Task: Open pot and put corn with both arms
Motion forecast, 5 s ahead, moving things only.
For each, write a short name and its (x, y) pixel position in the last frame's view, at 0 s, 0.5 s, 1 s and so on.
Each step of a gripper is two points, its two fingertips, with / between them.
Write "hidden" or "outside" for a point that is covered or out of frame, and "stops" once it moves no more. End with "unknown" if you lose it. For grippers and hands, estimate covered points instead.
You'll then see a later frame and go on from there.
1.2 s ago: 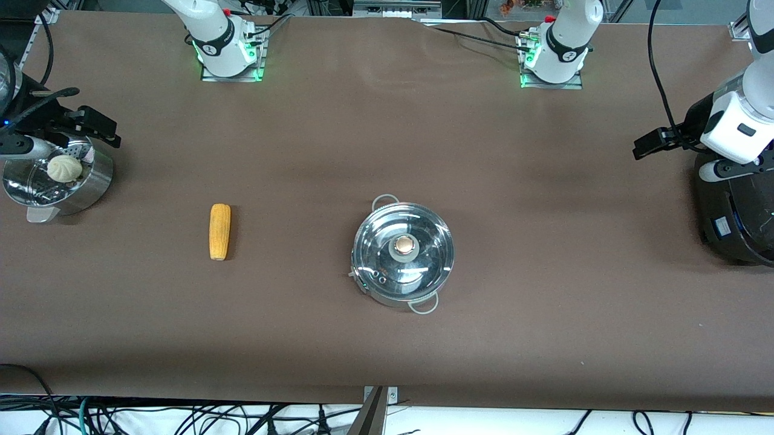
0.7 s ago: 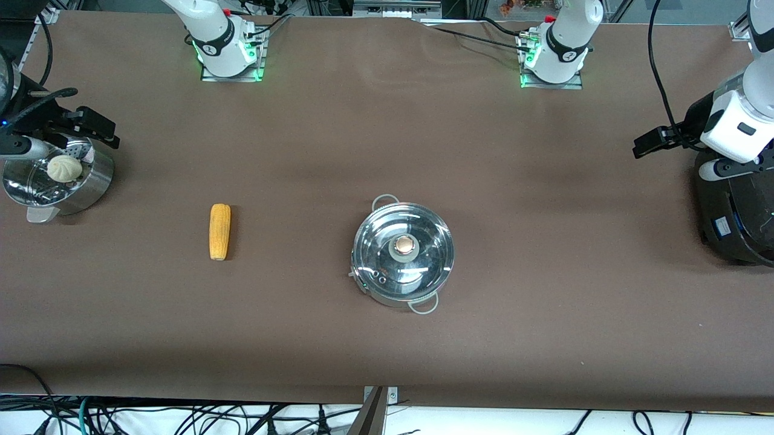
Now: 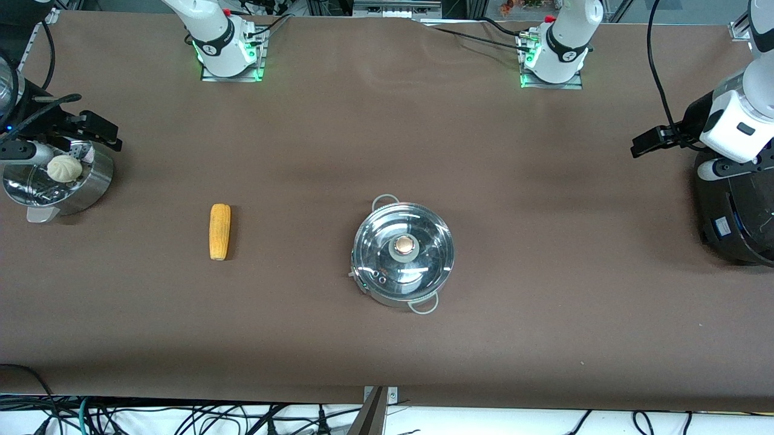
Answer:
yellow corn cob: (220, 232) (220, 232) (220, 232) (220, 232) (220, 232) (220, 232) (220, 232) (220, 232) (216, 235) (215, 233) (262, 226)
glass pot lid with knob: (403, 250) (403, 250) (403, 250) (403, 250) (403, 250) (403, 250) (403, 250) (403, 250) (404, 249) (420, 245) (470, 235)
robot's left gripper: (634, 152)/(678, 143) (625, 154)/(669, 145) (506, 195)/(547, 182) (427, 232)/(459, 212) (392, 241)/(420, 219) (389, 247)/(416, 226) (392, 251)/(417, 230) (394, 249)/(409, 237) (394, 249)/(409, 237) (401, 244)/(416, 231) (460, 237)/(479, 226)
robot's right gripper: (71, 147)/(117, 147) (71, 147)/(117, 147) (71, 147)/(118, 147) (109, 161)/(152, 160) (162, 204)/(197, 203) (178, 214)/(210, 213) (192, 222)/(223, 223) (202, 225)/(228, 226) (211, 231)/(225, 231) (200, 230)/(212, 230) (251, 213)/(264, 214)

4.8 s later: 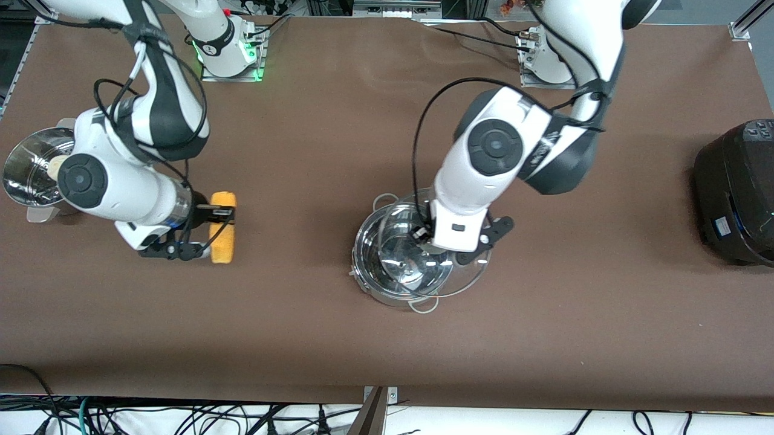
yellow corn cob: (223, 227) (312, 225) (364, 241) (398, 253) stops
glass pot lid with knob: (435, 242) (514, 228) (560, 228) (584, 228) (571, 227) stops
robot's left gripper: (422, 240)/(438, 227) (507, 223)/(528, 215) (575, 214)/(597, 210) (576, 216)/(595, 216) (567, 217)/(584, 218) (564, 218)/(590, 219) (599, 204)/(637, 203) (648, 170)/(696, 167) (647, 166)/(694, 161) (649, 162)/(698, 156) (649, 161)/(697, 155)
robot's right gripper: (216, 220)/(229, 220) (307, 216)/(320, 217) (385, 238)/(398, 237) (392, 246)/(405, 245) (382, 244)/(416, 243) (302, 250)/(341, 252) (168, 233)/(214, 238) (77, 188)/(126, 187) (82, 159)/(126, 158) (63, 148)/(110, 149) (65, 149)/(110, 150)

